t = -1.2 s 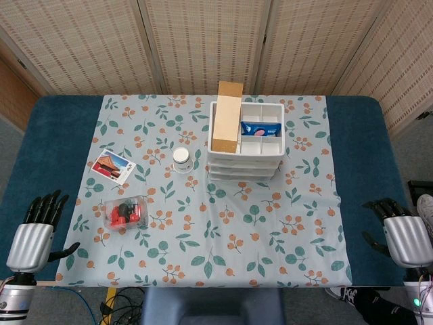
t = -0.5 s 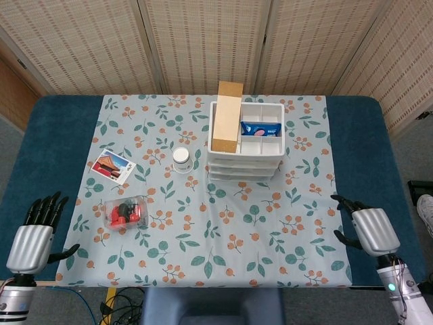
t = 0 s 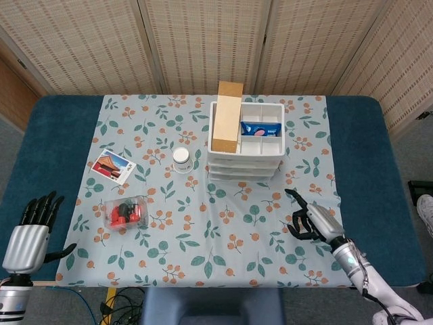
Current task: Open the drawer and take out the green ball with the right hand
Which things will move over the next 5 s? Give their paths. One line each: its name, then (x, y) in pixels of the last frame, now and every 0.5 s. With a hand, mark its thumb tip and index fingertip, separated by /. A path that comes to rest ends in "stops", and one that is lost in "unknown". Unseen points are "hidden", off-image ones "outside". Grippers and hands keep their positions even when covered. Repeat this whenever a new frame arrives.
green ball: hidden hidden hidden hidden hidden hidden (238, 169) (239, 173) (237, 176) stops
clear plastic drawer: (242, 169) (242, 169) (242, 169) (242, 169) (241, 169) (241, 170) (240, 173) (239, 177) stops
left robot hand: (75, 244)/(63, 197) (67, 242)/(53, 195) (63, 242)/(47, 193) (63, 241)/(47, 193) (63, 241)/(48, 193) (64, 242)/(50, 194) stops
right robot hand: (288, 225)/(286, 190) (258, 212)/(256, 183) (245, 200)/(243, 174) (238, 196)/(235, 172) (235, 194)/(231, 173) (236, 193)/(230, 174) (236, 198)/(229, 180) (240, 210)/(232, 189) (248, 215)/(237, 191) (268, 207)/(258, 181) (272, 206)/(261, 186)

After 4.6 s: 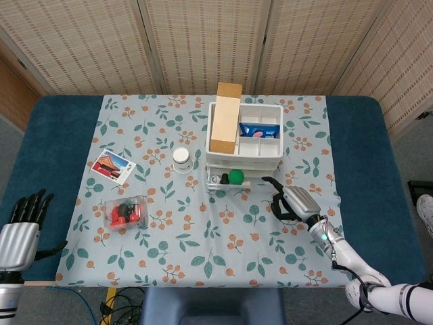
green ball: (236, 177) (235, 179) (235, 186) (234, 192) (234, 192) (234, 192) (234, 192) (234, 192) (234, 190) (258, 188) (286, 196)
clear plastic drawer: (239, 178) (239, 179) (239, 184) stops
left robot hand: (66, 242)/(53, 194) (66, 244)/(51, 196) (66, 244)/(53, 196) (66, 244)/(52, 197) (62, 246)/(48, 198) (61, 248)/(46, 199) (60, 248)/(44, 200) (57, 249)/(41, 200) (56, 249)/(40, 200) (61, 246)/(45, 198) (67, 245)/(53, 197)
right robot hand: (272, 205)/(262, 178) (272, 206)/(261, 188) (272, 216)/(260, 187) (270, 219)/(256, 185) (255, 201)/(237, 179) (244, 196)/(227, 179) (241, 196)/(223, 182) (240, 197)/(224, 185) (240, 194)/(223, 182) (265, 194)/(251, 177) (291, 204)/(282, 185)

